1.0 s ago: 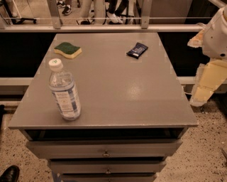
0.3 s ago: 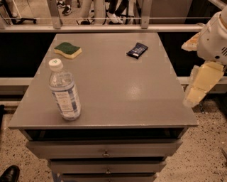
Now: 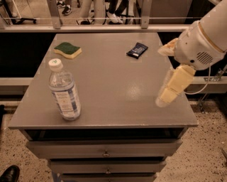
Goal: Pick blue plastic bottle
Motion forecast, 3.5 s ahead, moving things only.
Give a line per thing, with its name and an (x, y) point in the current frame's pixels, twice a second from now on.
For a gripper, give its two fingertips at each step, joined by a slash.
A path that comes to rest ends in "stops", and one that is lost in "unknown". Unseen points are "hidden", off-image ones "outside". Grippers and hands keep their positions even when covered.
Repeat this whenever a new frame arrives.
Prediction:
clear plastic bottle with blue label: (65, 91) (65, 91) (65, 91) (65, 91) (65, 91) (70, 86) (85, 71) (100, 55)
robot gripper: (160, 104)/(159, 51) (130, 105)/(135, 52) (93, 114)/(105, 60) (71, 119)/(88, 69) (55, 116)/(72, 75) (53, 105)/(68, 74) (70, 85)/(82, 61) (88, 64)/(96, 49)

